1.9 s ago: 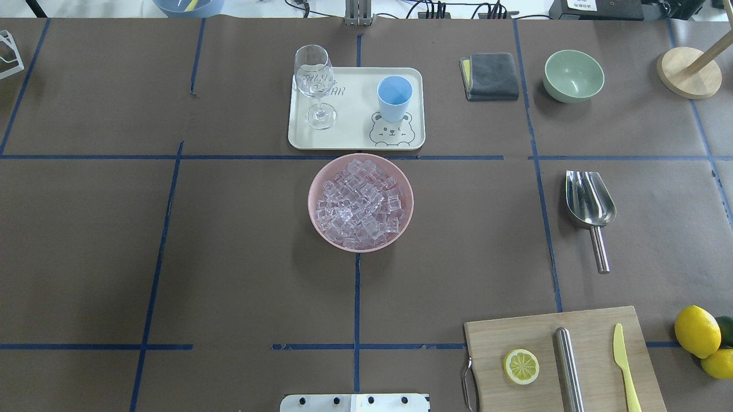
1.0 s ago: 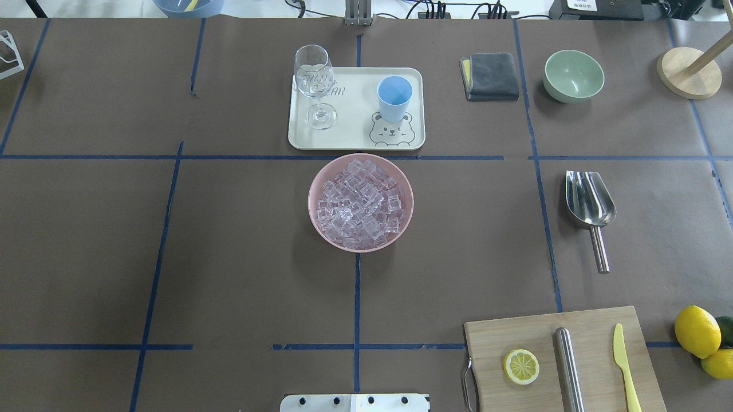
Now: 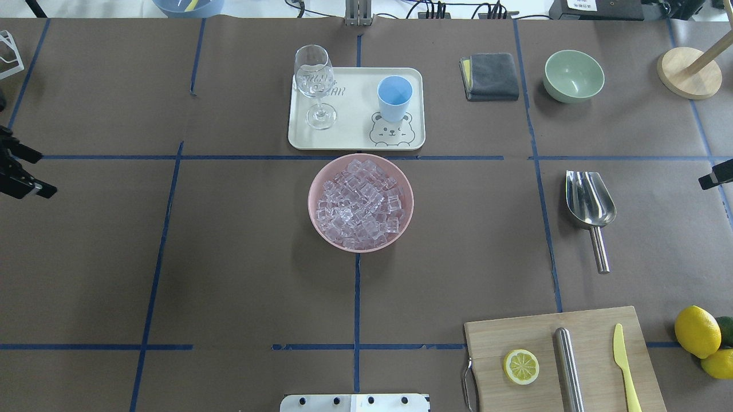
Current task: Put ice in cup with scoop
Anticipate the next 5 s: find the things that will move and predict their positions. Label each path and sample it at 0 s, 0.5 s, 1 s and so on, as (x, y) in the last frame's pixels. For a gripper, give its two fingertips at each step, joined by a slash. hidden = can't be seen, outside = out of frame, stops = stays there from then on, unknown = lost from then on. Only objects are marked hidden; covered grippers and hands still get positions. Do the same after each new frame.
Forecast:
metal scoop: (591, 212) (591, 212) (591, 212) (591, 212) (591, 212) (591, 212) (591, 212) (591, 212) (587, 209) (577, 203) (568, 198)
robot's left gripper: (42, 163)/(54, 194) (163, 177)/(159, 215) (243, 198)/(238, 238) (284, 196)/(283, 238) (294, 202)/(296, 242) (298, 204)/(301, 244) stops
robot's right gripper: (701, 185)/outside (674, 195)/(712, 193) (652, 209)/(691, 208) (636, 218)/(675, 218) (617, 234)/(660, 234) (599, 247)/(642, 246) (582, 259)/(627, 259) (576, 258)/(619, 261) (581, 260)/(609, 262) (590, 261)/(600, 261) (586, 256)/(596, 255)

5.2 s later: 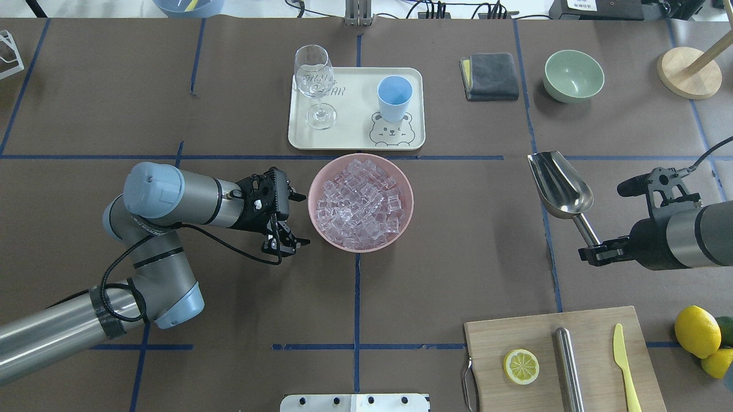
metal scoop: (565, 196) (509, 198) (453, 200) (432, 207) (428, 216) (426, 217) hidden hidden hidden (401, 223) (399, 223)
robot's right gripper: (579, 255)/(589, 252) (549, 264)/(556, 257) (497, 254)/(504, 246) (470, 248)/(477, 238) (491, 249)/(496, 237) (491, 236)/(495, 224) (482, 230)/(487, 218) (469, 235)/(474, 223) (461, 239)/(465, 228) (461, 246)/(465, 236) (458, 253)/(462, 243)

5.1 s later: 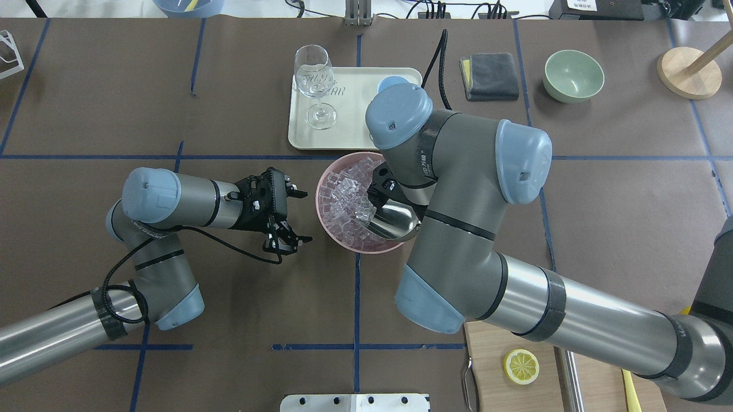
metal scoop: (399, 223) (393, 223) (387, 220) (382, 217) (381, 210) (380, 202) (395, 186) (424, 147) (430, 114) hidden hidden
robot's right gripper: (456, 253)/(461, 243) (444, 258)/(449, 249) (436, 259)/(442, 251) (432, 262)/(438, 254) (427, 261)/(433, 253) (420, 260)/(428, 253) (434, 248)/(442, 241) (469, 212)/(477, 206) (463, 172)/(473, 167) (468, 157)/(476, 151) (475, 152)/(483, 146)

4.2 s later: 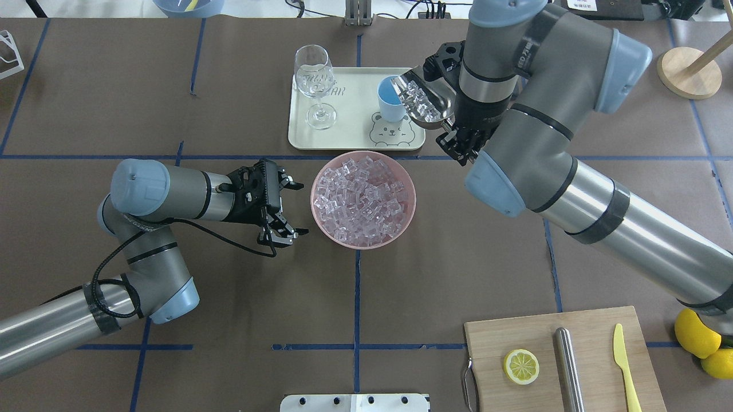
metal scoop: (425, 105) hidden hidden hidden hidden (487, 117) (511, 128) (554, 165) (579, 201) (579, 220) (578, 224)
robot's left gripper: (299, 190)/(303, 231) (299, 191)/(303, 232) (299, 192)/(302, 232) (299, 193)/(302, 234) (299, 194)/(303, 234) (298, 193)/(301, 233) (293, 192)/(297, 232) (281, 186)/(281, 226) (258, 164)/(258, 204) (229, 152)/(232, 192) (155, 148)/(161, 188)
robot's right gripper: (462, 162)/(471, 157) (472, 157)/(481, 151) (475, 147)/(484, 141) (484, 138)/(492, 131) (487, 130)/(495, 123) (508, 149)/(517, 142) (532, 192)/(543, 190) (553, 226)/(564, 227) (583, 266)/(594, 266) (582, 281)/(592, 281) (580, 287)/(590, 286)

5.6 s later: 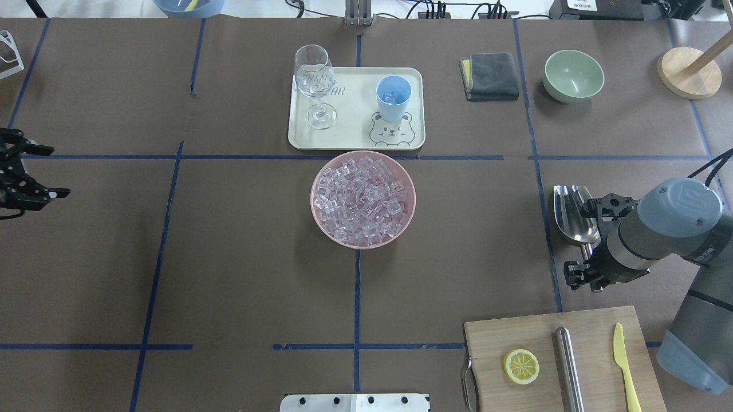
robot's left gripper: (55, 155)/(70, 193) outside outside outside outside outside outside outside outside outside outside
robot's right gripper: (573, 286)/(594, 285) (573, 263)/(619, 263) (621, 225)/(669, 231) (693, 213)/outside outside outside outside outside outside outside outside

